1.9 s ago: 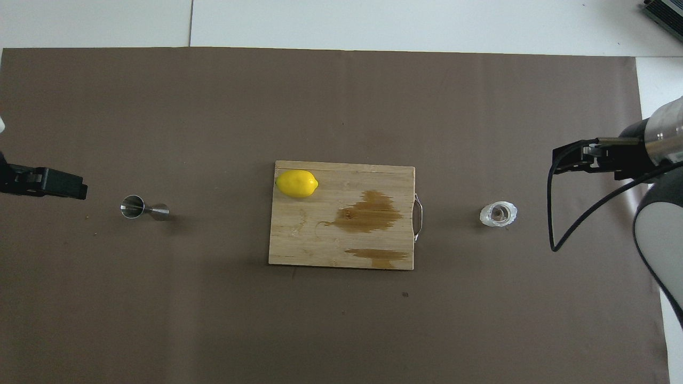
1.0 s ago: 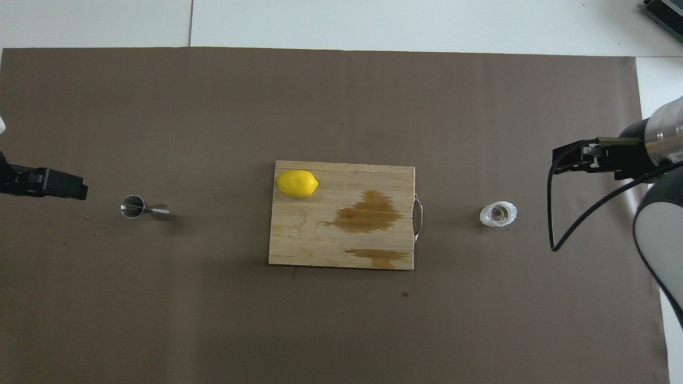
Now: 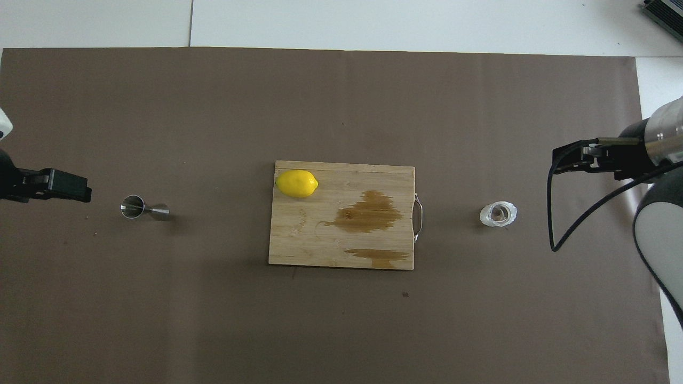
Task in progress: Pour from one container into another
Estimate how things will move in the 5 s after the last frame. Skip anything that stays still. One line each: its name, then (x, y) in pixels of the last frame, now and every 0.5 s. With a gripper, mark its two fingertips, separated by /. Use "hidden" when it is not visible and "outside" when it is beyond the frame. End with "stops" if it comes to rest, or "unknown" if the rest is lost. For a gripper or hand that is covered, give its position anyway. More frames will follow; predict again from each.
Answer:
robot's left gripper: (83, 194)/(24, 195) (115, 192)/(67, 201) (134, 183)/(95, 208) (140, 189)/(108, 221) (132, 184)/(109, 222) (139, 181)/(124, 221) (139, 183)/(125, 224) (137, 186)/(123, 227) (136, 190)/(124, 230) (139, 189)/(127, 229) (142, 191)/(131, 228)

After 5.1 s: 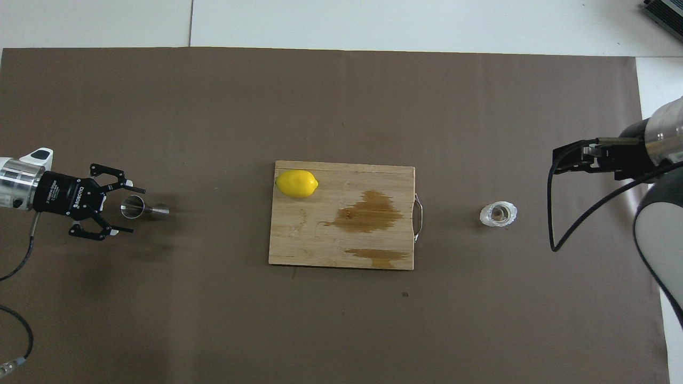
steel jigger: (144, 209) (144, 209) (145, 208) (147, 207) (170, 201) (234, 183) (285, 171) (330, 167) (361, 179) (367, 190) (366, 193)
robot's left gripper: (142, 192)/(131, 228) (140, 194)/(130, 227) (140, 198)/(133, 224) (141, 200)/(135, 222) (166, 189)/(160, 211) (237, 168)/(231, 191) (294, 156)/(294, 179) (319, 147)/(322, 170) (376, 171)/(384, 193) (367, 175)/(375, 196) (367, 179)/(375, 202)

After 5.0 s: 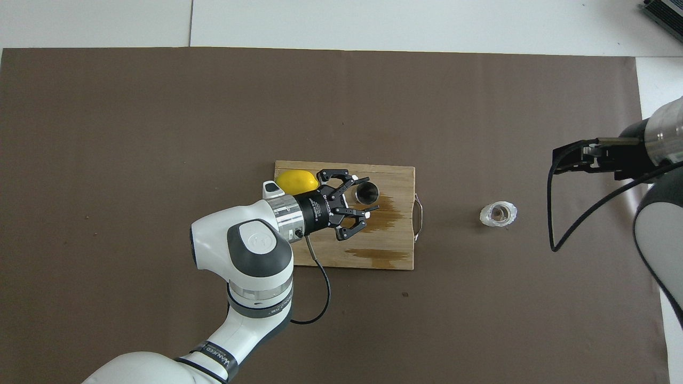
small clear glass: (498, 214) (498, 214) (498, 214) (498, 214) (498, 214) (498, 214) (495, 211) (489, 206) (466, 198) (434, 186) (412, 172)
robot's left gripper: (367, 178)/(375, 203) (362, 170)/(375, 211) (363, 155)/(378, 201) (337, 161)/(333, 211) (306, 190)/(281, 231) (274, 191)/(235, 222) (201, 185)/(153, 210) (114, 182)/(56, 202) (76, 186)/(13, 210) stops
robot's right gripper: (616, 172)/(557, 167) (617, 172)/(559, 167) (606, 171)/(552, 181) (561, 182)/(533, 218) (532, 181)/(527, 220) (508, 187)/(508, 224) (500, 190)/(500, 224) (494, 199)/(494, 217) (468, 189)/(467, 209) (439, 179)/(435, 198) (422, 162)/(417, 184)

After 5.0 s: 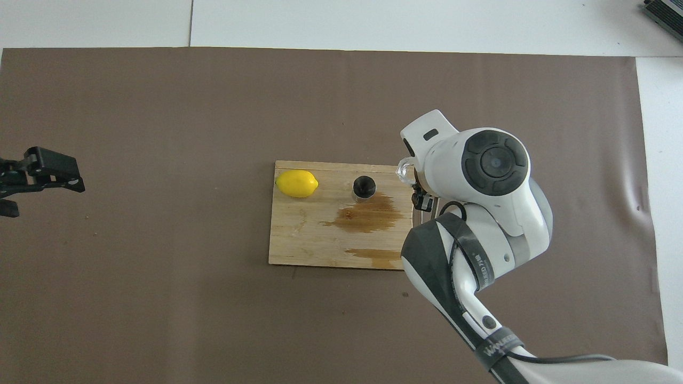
small clear glass: (410, 171) hidden hidden (393, 176) (390, 178) (391, 178) hidden hidden hidden hidden (444, 182)
robot's left gripper: (76, 185)/(13, 208) (71, 192)/(6, 199) stops
robot's right gripper: (421, 162)/(417, 183) (399, 161)/(397, 183) (394, 161)/(393, 183) (394, 164)/(394, 185) (391, 167)/(391, 189) (392, 167)/(392, 188) (395, 167)/(392, 189) (395, 168)/(391, 190) (400, 168)/(396, 190) (413, 165)/(410, 187) (451, 173)/(448, 193)

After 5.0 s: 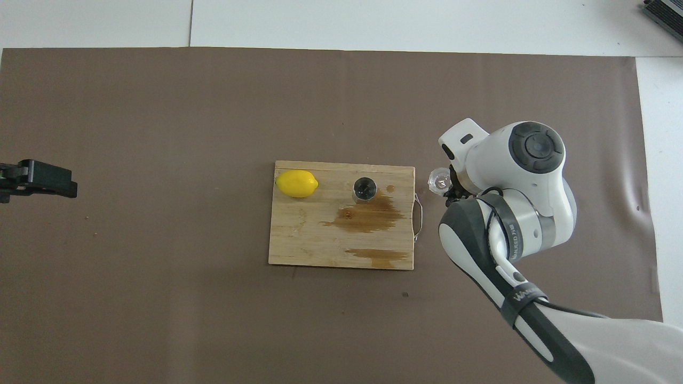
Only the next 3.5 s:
small clear glass: (442, 181) (483, 198) (495, 204) stops
robot's right gripper: (449, 172)/(446, 192) (486, 190)/(484, 208) (506, 185)/(500, 219) (539, 164)/(518, 198) (562, 138)/(523, 163) (573, 160)/(523, 158) (596, 168)/(540, 164) (593, 173)/(537, 169)

